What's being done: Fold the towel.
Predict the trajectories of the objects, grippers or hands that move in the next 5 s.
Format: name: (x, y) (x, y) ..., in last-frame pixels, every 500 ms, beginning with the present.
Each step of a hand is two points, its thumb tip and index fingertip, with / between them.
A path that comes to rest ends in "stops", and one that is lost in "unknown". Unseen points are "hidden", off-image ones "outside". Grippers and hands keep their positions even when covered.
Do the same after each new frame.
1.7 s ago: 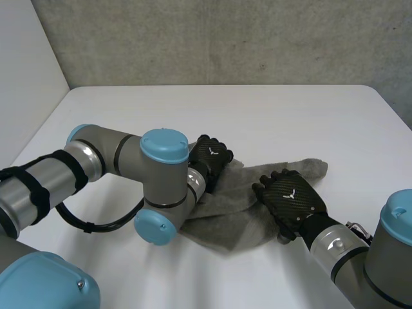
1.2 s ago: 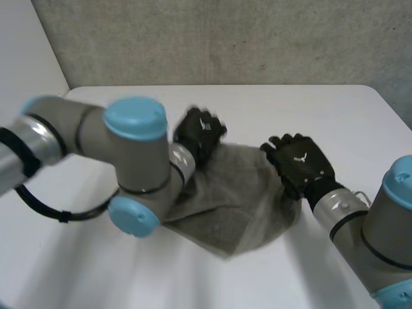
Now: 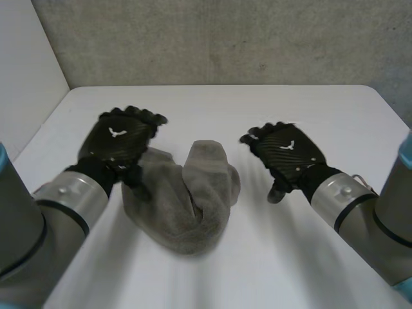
grey towel: (181, 196) (184, 194) (185, 176) (185, 153) (193, 169) (199, 182) (195, 153) (188, 124) (183, 151) (190, 166) (194, 172)
left robot hand: (147, 198)/(166, 120) (144, 193)/(162, 148) (141, 176)/(154, 144) (138, 158)/(148, 120) (135, 173)/(158, 126) (130, 188)/(161, 137) (120, 156)/(138, 120) (120, 118)/(126, 87) (120, 158)/(131, 129) (120, 175)/(145, 139) (136, 186)/(158, 149)
right robot hand: (272, 200)/(241, 140) (221, 194)/(208, 162) (212, 172)/(202, 148) (240, 148)/(221, 114) (258, 180)/(236, 135) (270, 210)/(247, 159) (266, 167)/(252, 128) (266, 102)/(254, 71) (267, 139)/(250, 111) (284, 172)/(266, 147) (290, 187)/(271, 163)

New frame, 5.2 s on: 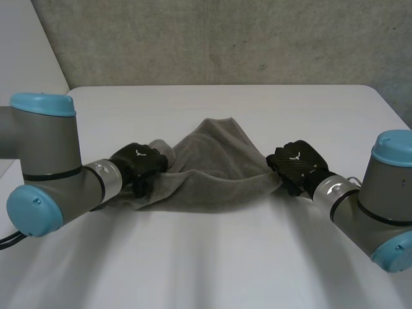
grey towel: (195, 172) (209, 129) (209, 152) (198, 80) (196, 67) (207, 135) (213, 161) (216, 160) (219, 156) (214, 162) (214, 162)
left robot hand: (142, 194)/(164, 169) (111, 106)/(124, 77) (107, 103)/(118, 76) (92, 62)/(101, 36) (99, 86)/(110, 58) (123, 171)/(142, 138) (129, 207)/(152, 161) (126, 196)/(145, 153) (126, 179)/(135, 151) (105, 188)/(118, 153) (104, 189)/(117, 154)
right robot hand: (289, 190)/(270, 165) (324, 97)/(307, 68) (312, 87)/(292, 63) (316, 55)/(296, 29) (318, 87)/(299, 59) (313, 172)/(293, 145) (320, 200)/(303, 174) (332, 193)/(316, 167) (341, 189)/(325, 162) (329, 198)/(312, 173) (326, 203)/(309, 180)

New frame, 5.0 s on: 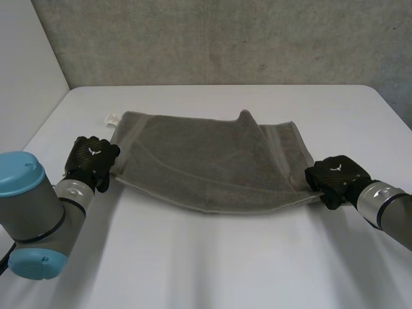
grey towel: (214, 162) (223, 166) (233, 171) (228, 177) (225, 180) (224, 180) (224, 180) (290, 185) (270, 187) (259, 189) (251, 191)
left robot hand: (104, 189)/(117, 154) (96, 179)/(113, 142) (89, 169)/(109, 129) (125, 160)/(136, 136) (117, 145)/(130, 94) (119, 173)/(131, 107) (123, 189)/(135, 124) (124, 192)/(136, 126) (127, 189)/(139, 121) (179, 199)/(201, 131) (207, 209)/(233, 145)
right robot hand: (326, 203)/(309, 180) (348, 174)/(331, 151) (370, 144)/(353, 122) (336, 156)/(321, 134) (335, 141)/(319, 95) (343, 188)/(321, 139) (343, 201)/(326, 180) outside (220, 183)/(206, 161) (281, 206)/(252, 161) (315, 220)/(286, 174)

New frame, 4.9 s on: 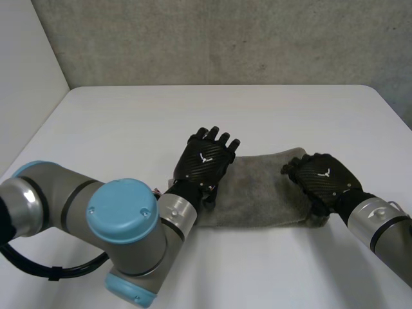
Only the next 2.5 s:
grey towel: (252, 191) (248, 192) (223, 190) (222, 193) (222, 196) (222, 198)
left robot hand: (210, 207)/(238, 142) (197, 218)/(214, 158) (136, 159)/(137, 88) (159, 184)/(162, 117) (181, 208)/(188, 145) (194, 223)/(203, 162)
right robot hand: (314, 221)/(283, 171) (317, 215)/(301, 185) (201, 207)/(188, 183) (224, 213)/(209, 179) (246, 219)/(230, 174) (260, 222)/(242, 171)

